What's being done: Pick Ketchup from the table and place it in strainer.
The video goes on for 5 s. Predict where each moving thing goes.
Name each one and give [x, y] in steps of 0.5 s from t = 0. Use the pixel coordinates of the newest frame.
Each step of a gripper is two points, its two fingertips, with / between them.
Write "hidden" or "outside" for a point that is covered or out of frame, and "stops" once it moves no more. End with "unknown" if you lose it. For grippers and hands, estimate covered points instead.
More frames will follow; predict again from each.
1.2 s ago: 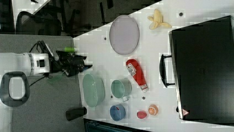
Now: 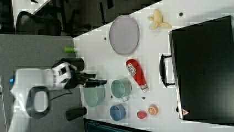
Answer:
red ketchup bottle: [137, 74] [137, 74] [137, 74] [137, 74] [135, 74] [126, 74] [117, 74] [103, 75] [86, 77] [80, 82] [80, 85]
robot gripper: [106, 82]/[95, 76] [118, 75]/[106, 75] [127, 71]/[116, 75] [135, 72]/[125, 76] [140, 72]/[131, 76] [132, 73]/[123, 76] [124, 73]/[114, 76] [109, 75]/[100, 77] [93, 78]/[84, 79] [86, 83]/[78, 84] [85, 85]/[78, 87]

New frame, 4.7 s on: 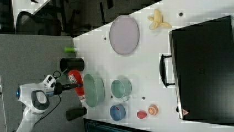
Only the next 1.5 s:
red ketchup bottle: [77, 84] [83, 86] [89, 87] [93, 88]
robot gripper: [83, 85]/[76, 86] [86, 86]/[81, 87] [90, 86]/[85, 88] [92, 87]/[88, 88]

